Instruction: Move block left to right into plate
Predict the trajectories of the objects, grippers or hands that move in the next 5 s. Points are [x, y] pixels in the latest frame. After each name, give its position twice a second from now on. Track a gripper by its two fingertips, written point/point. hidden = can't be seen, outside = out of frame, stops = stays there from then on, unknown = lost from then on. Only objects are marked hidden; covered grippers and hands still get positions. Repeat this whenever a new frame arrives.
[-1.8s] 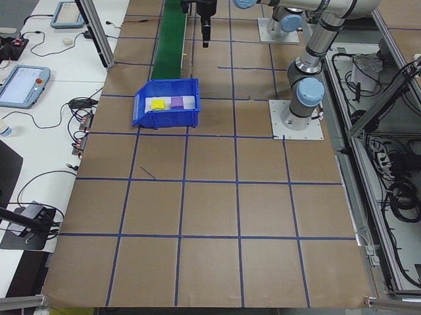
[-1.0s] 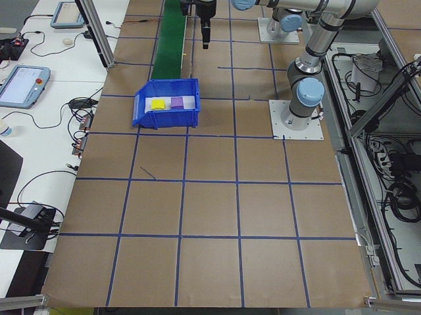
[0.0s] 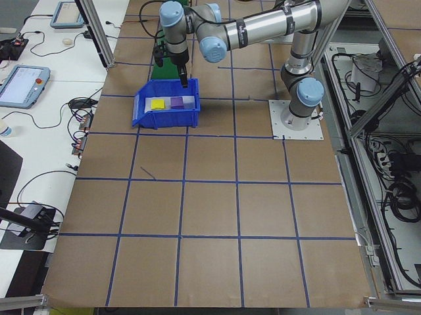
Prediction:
purple block: [177, 104] [177, 104] [177, 104] [175, 103] [174, 102] [172, 86] [170, 66] [167, 68] [165, 69] [166, 64] [167, 60]
right gripper: [185, 87]/[185, 79] [179, 101]/[180, 93] [175, 110]/[176, 101] [174, 108]/[175, 100] [173, 107]/[174, 100] [172, 90]/[172, 84] [169, 69]/[170, 63] [167, 71]/[168, 65] [164, 74]/[165, 68] [158, 79]/[159, 72] [156, 88]/[158, 80]
left gripper: outside outside outside outside outside outside outside outside outside [198, 12]/[198, 7] [191, 18]/[191, 12]

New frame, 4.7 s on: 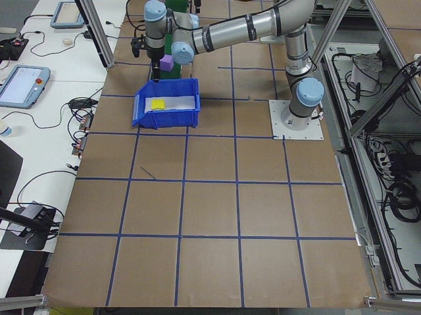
purple block: [166, 62] [167, 58] [168, 54] [168, 51] hidden hidden hidden hidden hidden hidden hidden
yellow block: [158, 106] [157, 106] [157, 105] [158, 98] [165, 73] [167, 65] [166, 66] [168, 65] [168, 61] [169, 57] [169, 53]
right gripper: [156, 81]/[157, 73] [157, 91]/[158, 84] [157, 101]/[158, 94] [159, 103]/[160, 96] [166, 77]/[166, 71] [167, 68]/[168, 62] [167, 67]/[168, 60] [169, 61]/[170, 54] [185, 55]/[185, 48] [203, 49]/[204, 42] [205, 48]/[206, 41]
left gripper: [198, 12]/[198, 7] [187, 21]/[187, 16] [176, 30]/[177, 24] [168, 38]/[169, 31] [169, 43]/[169, 36] [169, 44]/[170, 37] [169, 43]/[170, 37] outside outside outside outside

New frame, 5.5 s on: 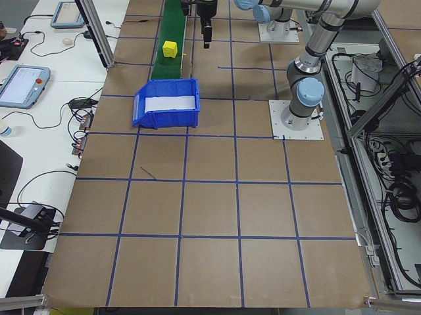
yellow block: [170, 49] [170, 46] [171, 42] [171, 38] [172, 35] [172, 31] [173, 28] [173, 25] [175, 17] [178, 5] hidden
left gripper: outside outside outside outside outside outside [168, 14]/[169, 9] [169, 19]/[169, 14] [172, 17]/[173, 12] [178, 7]/[179, 3] outside

